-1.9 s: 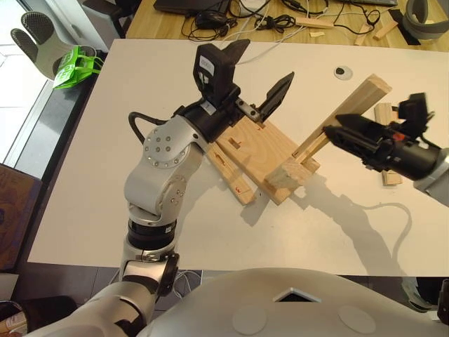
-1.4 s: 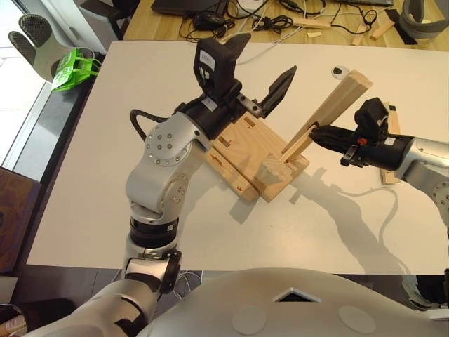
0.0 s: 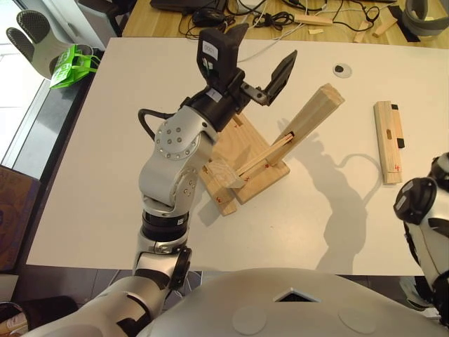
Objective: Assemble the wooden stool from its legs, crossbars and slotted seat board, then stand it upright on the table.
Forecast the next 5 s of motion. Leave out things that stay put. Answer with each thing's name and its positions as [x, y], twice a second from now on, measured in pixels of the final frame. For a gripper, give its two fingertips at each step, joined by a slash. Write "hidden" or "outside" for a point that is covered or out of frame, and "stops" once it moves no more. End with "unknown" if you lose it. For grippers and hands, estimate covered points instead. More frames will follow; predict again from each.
wooden seat board with two legs and crossbar: [261, 145] [255, 147] [258, 143] [267, 138] [271, 137] [269, 125] [263, 105] [260, 97] [263, 84] [265, 77] [264, 77]
wooden leg marked 3: [208, 175] [203, 178] [200, 177] stops
left gripper: [248, 23]/[297, 50] [222, 24]/[270, 42] [232, 29]/[278, 43] [251, 38]/[294, 48] outside outside outside outside [180, 0]/[235, 0] [183, 0]/[237, 0] [186, 0]/[241, 0]
right gripper: outside [299, 39]/[303, 35] [305, 26]/[308, 21] [302, 72]/[305, 65] [303, 177]/[304, 169] [287, 193]/[287, 186] [258, 150]/[259, 146] [232, 126]/[234, 121] [276, 93]/[280, 86] [295, 71]/[300, 63] [264, 54]/[269, 47]

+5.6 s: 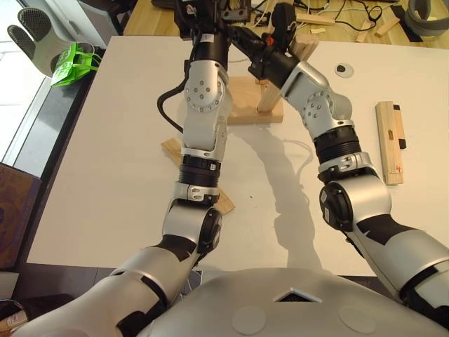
wooden seat board with two legs and crossbar: [262, 77] [291, 91] [320, 105] [339, 105] [338, 96] [324, 89] stops
wooden leg marked 4: [389, 143] [389, 143] [390, 143] [390, 143] [390, 143] hidden [390, 143] [390, 143] [389, 143] [385, 142] [377, 138]
left gripper: [191, 0]/[246, 0] [187, 0]/[242, 0] [183, 0]/[239, 0] [185, 0]/[240, 0] [191, 0]/[245, 0] [192, 0]/[246, 0] [168, 0]/[228, 0] [143, 0]/[209, 0] [143, 0]/[209, 0] [145, 0]/[210, 0] [149, 0]/[214, 0]
right gripper: [228, 34]/[232, 27] [276, 52]/[280, 45] [324, 69]/[329, 62] [353, 60]/[360, 54] [339, 49]/[346, 43] [293, 69]/[299, 61] [340, 99]/[354, 94] [423, 134]/[439, 133] [420, 156]/[428, 154] [395, 162]/[398, 155] [387, 138]/[391, 131]

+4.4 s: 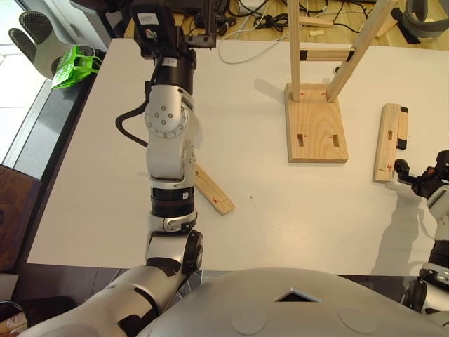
wooden leg marked 4: [387, 143] [378, 138] [374, 137] stops
short wooden crossbar with black ends: [402, 128] [402, 128] [402, 128] [411, 123] hidden hidden hidden [290, 1] [294, 2] [156, 93] [145, 46]
left gripper: [144, 0]/[210, 0] [148, 0]/[213, 0] [149, 0]/[214, 0] [134, 0]/[203, 0] outside outside outside outside [265, 0]/[274, 0] [164, 67]/[170, 79] [143, 27]/[152, 31]
right gripper: [396, 167]/[400, 160] [389, 143]/[392, 136] [390, 138]/[400, 132] [398, 133]/[411, 135] [352, 73]/[364, 75] [292, 0]/[303, 0] [290, 0]/[301, 0] [288, 0]/[299, 0] [282, 72]/[301, 41] [266, 156]/[273, 128] [220, 150]/[225, 134]

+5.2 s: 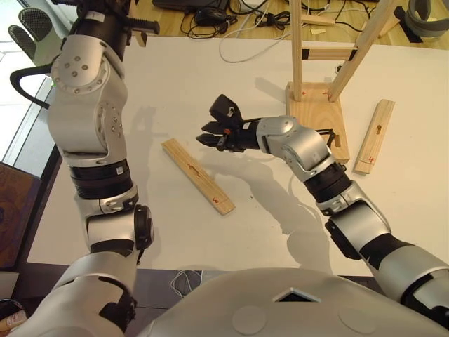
wooden leg marked 3: [199, 176] [199, 176] [205, 165] [229, 127] [231, 121] [227, 123] [228, 124] [229, 128] stops
short wooden crossbar with black ends: [138, 14] [149, 4] [157, 1] [154, 1] [157, 4] [176, 14] [237, 59] [232, 112] [232, 106] [231, 99] [232, 93]
left gripper: [129, 0]/[140, 0] [142, 0]/[152, 0] [149, 0]/[160, 0] [147, 0]/[157, 0] [149, 0]/[160, 0] [171, 5]/[181, 6] [243, 38]/[250, 45] [241, 104]/[243, 111] [236, 93]/[241, 99] [232, 83]/[239, 86] [229, 74]/[239, 77]
right gripper: [196, 138]/[201, 128] [182, 163]/[194, 139] [200, 172]/[210, 150] [231, 135]/[248, 120] [242, 141]/[262, 125] [250, 160]/[267, 144] [262, 178]/[264, 173] [262, 176]/[264, 172] [320, 165]/[323, 160] [377, 155]/[382, 148] [421, 147]/[428, 139]

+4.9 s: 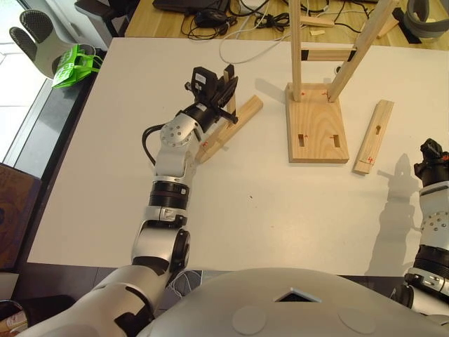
wooden leg marked 3: [229, 129] [232, 127] [235, 126] [248, 124] [255, 122] stops
short wooden crossbar with black ends: [231, 93] [234, 93] [238, 93] [252, 94] [262, 93] [263, 92] [263, 93] [259, 93] [254, 92] stops
left gripper: [229, 74]/[238, 77] [233, 75]/[241, 77] [236, 75]/[245, 78] [253, 76]/[261, 79] [265, 75]/[273, 79] [266, 74]/[273, 78] [266, 74]/[273, 78] [261, 74]/[268, 78] [253, 74]/[260, 76] [250, 77]/[257, 79] [259, 39]/[273, 40]
right gripper: [422, 147]/[429, 139] [417, 147]/[424, 140] [412, 147]/[419, 141] [409, 141]/[416, 134] [405, 137]/[412, 130] [400, 139]/[407, 132] [395, 139]/[403, 132] [393, 138]/[401, 131] [393, 135]/[399, 128] [391, 134]/[397, 127] [387, 136]/[393, 129]

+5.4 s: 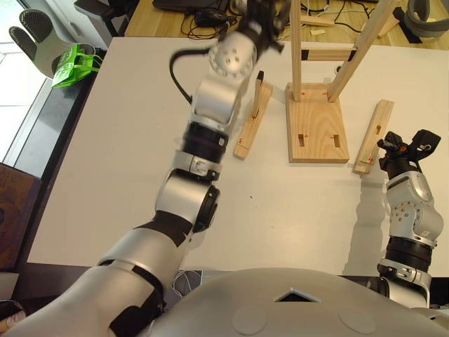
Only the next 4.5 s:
wooden leg marked 3: [253, 120] [255, 121] [257, 121] [256, 121] [255, 121] [255, 121] [255, 121] [258, 121] [265, 121] [265, 121]
short wooden crossbar with black ends: [258, 94] [260, 94] [262, 95] [261, 94] [260, 94] [260, 94] [260, 94] [271, 96] [291, 121] [291, 121]
left gripper: [268, 0]/[290, 0] [269, 18]/[289, 20] [271, 35]/[289, 39] [252, 30]/[271, 35] [241, 34]/[260, 41] [255, 65]/[271, 73] [227, 60]/[242, 66] [272, 72]/[285, 79] [285, 93]/[296, 100] [263, 110]/[274, 125]

